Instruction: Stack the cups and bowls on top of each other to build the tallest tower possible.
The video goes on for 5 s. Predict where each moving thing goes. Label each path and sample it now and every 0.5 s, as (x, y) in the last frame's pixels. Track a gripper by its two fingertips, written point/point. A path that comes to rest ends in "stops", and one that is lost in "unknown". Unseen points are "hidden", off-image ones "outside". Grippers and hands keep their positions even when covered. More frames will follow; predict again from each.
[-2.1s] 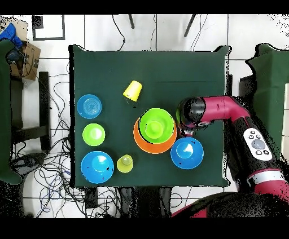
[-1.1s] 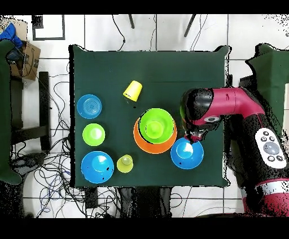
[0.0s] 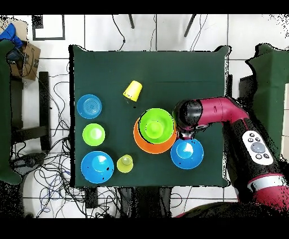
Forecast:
gripper: (183, 138)/(184, 130) (183, 140)/(184, 132) (183, 141)/(184, 133) (182, 140)/(183, 132) (180, 144)/(181, 137) (179, 146)/(181, 139) (182, 149)/(183, 141) (183, 148)/(184, 140) (183, 146)/(185, 138) stops

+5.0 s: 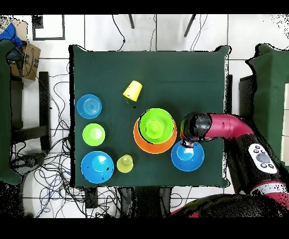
blue plastic bowl: (187, 155) (187, 155) (187, 155) (187, 156) (187, 157) (186, 159) (186, 161) (187, 157) (189, 154) (185, 152) (177, 146)
gripper: (184, 145)/(186, 138) (184, 147)/(187, 139) (184, 145)/(187, 138) (186, 144)/(186, 144) (186, 144)/(186, 144) (188, 148)/(188, 148) (189, 151)/(189, 151) (192, 147)/(192, 147) (194, 144)/(194, 144) (191, 143)/(191, 143) (183, 137)/(183, 137)

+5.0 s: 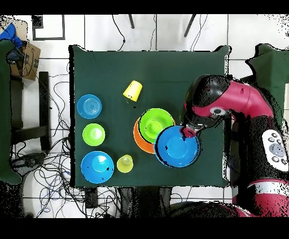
blue plastic bowl: (177, 146) (174, 139) (170, 128) (163, 123) (158, 127) (159, 133) (159, 131) (157, 127) (156, 125) (156, 127) (155, 128)
gripper: (183, 137)/(183, 137) (179, 130)/(179, 130) (177, 118)/(177, 118) (172, 112)/(172, 112) (168, 119)/(168, 119) (168, 125)/(168, 125) (168, 124)/(168, 124) (167, 119)/(167, 119) (166, 118)/(166, 118) (165, 120)/(165, 120) (164, 121)/(164, 121)

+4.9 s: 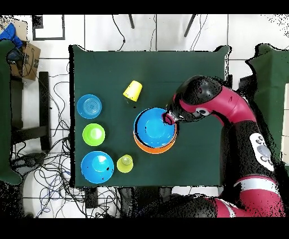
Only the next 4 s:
gripper: (165, 121)/(165, 121) (164, 121)/(164, 121) (164, 121)/(164, 121) (164, 121)/(164, 121) (164, 121)/(164, 121) (162, 123)/(165, 120) (160, 124)/(166, 119) (160, 124)/(166, 119) (158, 129)/(164, 124)

